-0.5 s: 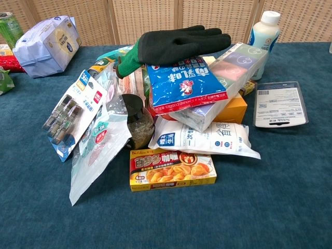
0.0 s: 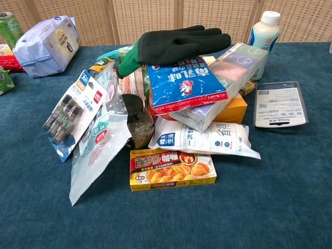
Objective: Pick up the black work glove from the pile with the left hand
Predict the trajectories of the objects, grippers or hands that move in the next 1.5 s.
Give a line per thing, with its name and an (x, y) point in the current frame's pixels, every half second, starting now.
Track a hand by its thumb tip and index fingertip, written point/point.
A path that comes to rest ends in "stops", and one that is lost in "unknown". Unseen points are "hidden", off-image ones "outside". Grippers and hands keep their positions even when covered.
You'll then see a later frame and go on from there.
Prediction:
black work glove with green cuff: (170, 48) (170, 48) (167, 47) (155, 43)
left robot hand: outside (93, 51)/(113, 4) (158, 68)/(176, 21) (157, 62)/(155, 31)

